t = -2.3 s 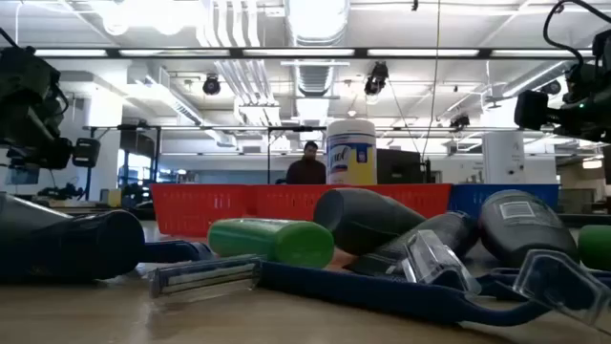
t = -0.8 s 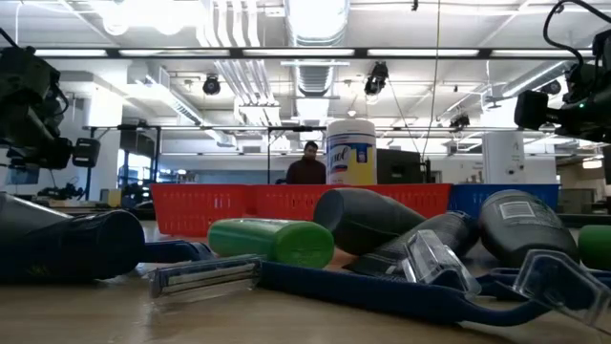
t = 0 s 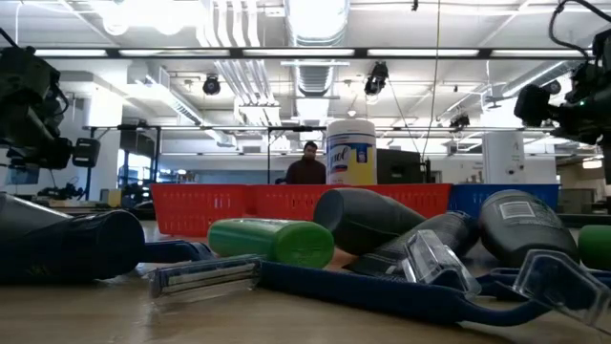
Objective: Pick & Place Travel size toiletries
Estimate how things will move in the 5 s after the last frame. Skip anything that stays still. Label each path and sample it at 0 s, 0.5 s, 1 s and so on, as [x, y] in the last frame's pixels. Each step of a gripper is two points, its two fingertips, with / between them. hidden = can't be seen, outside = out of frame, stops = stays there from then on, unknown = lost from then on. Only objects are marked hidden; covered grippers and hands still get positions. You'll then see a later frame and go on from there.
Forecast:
robot's right gripper: [525, 125]/[551, 135] [482, 91]/[482, 116] [492, 67]/[499, 98] [461, 71]/[475, 102] outside outside outside outside outside outside [488, 112]/[508, 120]

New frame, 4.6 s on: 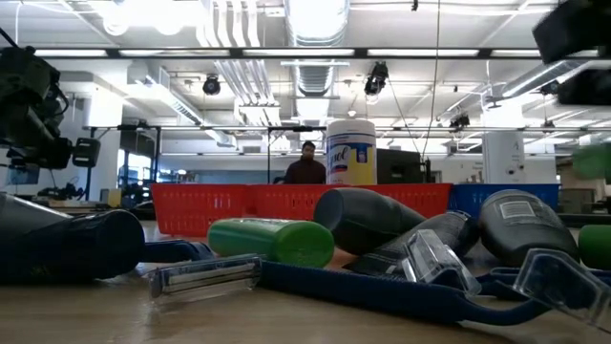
green travel bottle: [600, 247] [600, 247] [600, 247] [600, 247] [600, 247] [600, 246] [598, 215] [578, 122] [518, 171] hidden hidden
blue razor with clear cap: [434, 291] [434, 291] [434, 291] [434, 291] [434, 291] [436, 295] [443, 309] stops
blue razor with clear cap: [492, 275] [492, 275] [492, 275] [492, 275] [492, 275] [494, 264] [499, 234] [492, 281] stops
robot's right gripper: outside [482, 128]/[502, 134] [466, 188]/[492, 191] [467, 157]/[498, 166] outside outside outside [587, 129]/[603, 130] [499, 181]/[514, 182] [472, 189]/[502, 191] [500, 111]/[471, 135]

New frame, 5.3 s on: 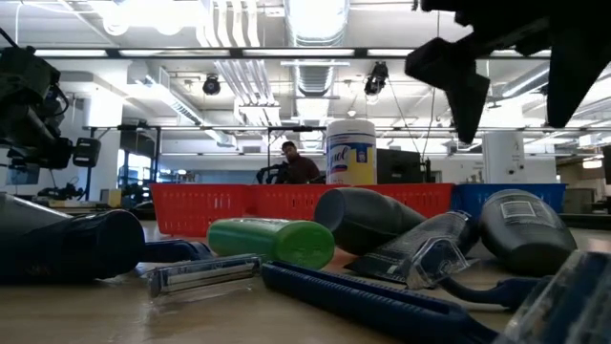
robot's left gripper: [49, 169]/[56, 170] [49, 169]/[56, 170] [117, 134]/[122, 134] [149, 119]/[151, 114] [149, 96]/[154, 93] [133, 120]/[137, 116] [40, 157]/[48, 155] outside/[17, 136] outside outside [168, 152]/[199, 139]
robot's right gripper: [551, 133]/[470, 146] [543, 161]/[466, 165] [560, 156]/[474, 162] [568, 156]/[493, 161] [604, 161]/[518, 164] outside/[529, 167] outside/[544, 169] outside/[545, 156] outside/[545, 159] outside/[553, 160] outside/[554, 160]

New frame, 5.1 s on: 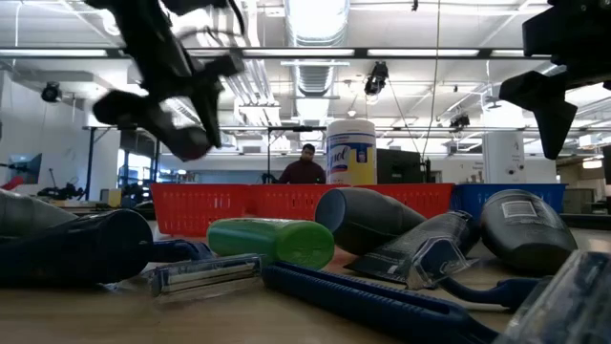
dark bottle with reddish end: [189, 142] [201, 182] hidden hidden hidden hidden hidden hidden hidden hidden hidden
gray travel bottle: [26, 218] [26, 218] [26, 218] [70, 180] [115, 141] [159, 103] hidden hidden hidden hidden hidden
dark navy tube: [76, 252] [76, 252] [76, 252] [83, 251] [89, 250] [95, 249] stops
robot's left gripper: [186, 157]/[215, 147] [198, 195]/[226, 189] [174, 153]/[224, 128] outside/[79, 166] outside/[43, 251] [162, 130]/[194, 119] [198, 179]/[232, 176] [219, 125]/[263, 97] [240, 122]/[275, 73] [170, 102]/[206, 31] [153, 88]/[196, 4]
robot's right gripper: outside/[553, 160] outside/[549, 160] outside/[552, 160] outside/[548, 160] outside/[552, 160] outside/[551, 159] outside/[545, 159] outside/[541, 149] outside/[516, 138] [596, 188]/[485, 175] [581, 225]/[469, 205]

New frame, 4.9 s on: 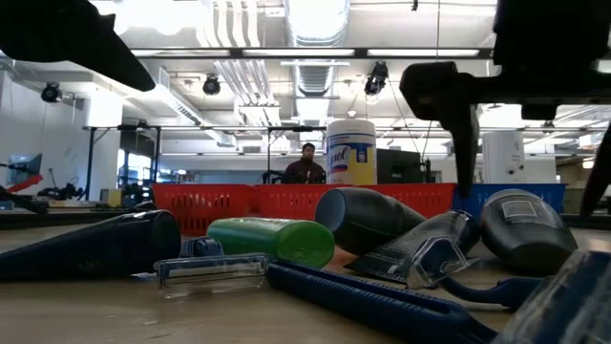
gray bottle with barcode: [526, 230] [542, 230] [493, 190] [378, 65] [340, 25] [333, 13] [329, 4] [329, 1] hidden hidden hidden
robot's left gripper: [153, 88]/[196, 4] [154, 89]/[198, 6] [165, 84]/[195, 4] [288, 9]/[292, 17] [323, 4]/[328, 18] [349, 0]/[352, 14] outside/[366, 4] outside outside [326, 39]/[331, 47] [283, 107]/[291, 118]
robot's right gripper: [576, 221]/[468, 201] [590, 266]/[483, 244] [553, 207]/[497, 205] [409, 46]/[399, 81] [384, 17]/[377, 55] outside/[375, 37] outside/[368, 20] outside/[361, 13] outside/[359, 15] outside/[396, 45] [421, 4]/[424, 44]

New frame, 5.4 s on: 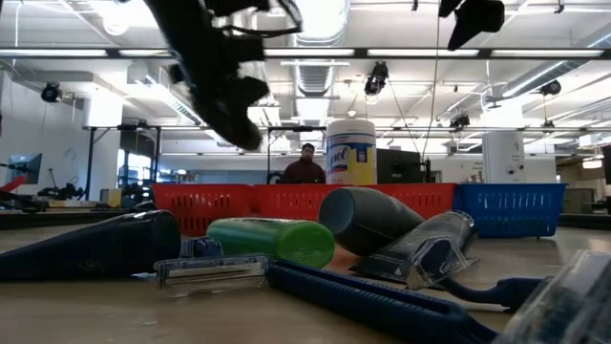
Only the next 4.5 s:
gray bottle with barcode: [231, 124] [226, 147] [220, 171] [216, 189] stops
green travel bottle: [271, 243] [271, 243] [271, 243] [271, 243] [271, 243] [266, 243] [254, 243] stops
dark gray travel bottle: [371, 222] [371, 222] [371, 222] [371, 222] [371, 222] [364, 222] [344, 222] [342, 223] [351, 223] [353, 223]
gray squeeze tube: [418, 247] [418, 247] [418, 247] [418, 247] [418, 247] [418, 242] [418, 230] [428, 231] [444, 239] [447, 241]
robot's left gripper: [232, 126]/[245, 134] [211, 134]/[235, 128] [201, 171]/[231, 163] [245, 105]/[259, 95] [161, 112]/[172, 84] [142, 111]/[151, 80] [145, 111]/[155, 81] [155, 106]/[167, 78] stops
robot's right gripper: [444, 22]/[451, 51] [441, 40]/[447, 65] [443, 43]/[447, 67] [466, 74]/[442, 96] [452, 166]/[408, 173] [449, 214]/[387, 214] [431, 234]/[383, 232] [390, 192]/[346, 196] [377, 233]/[344, 228] [391, 255]/[357, 246]

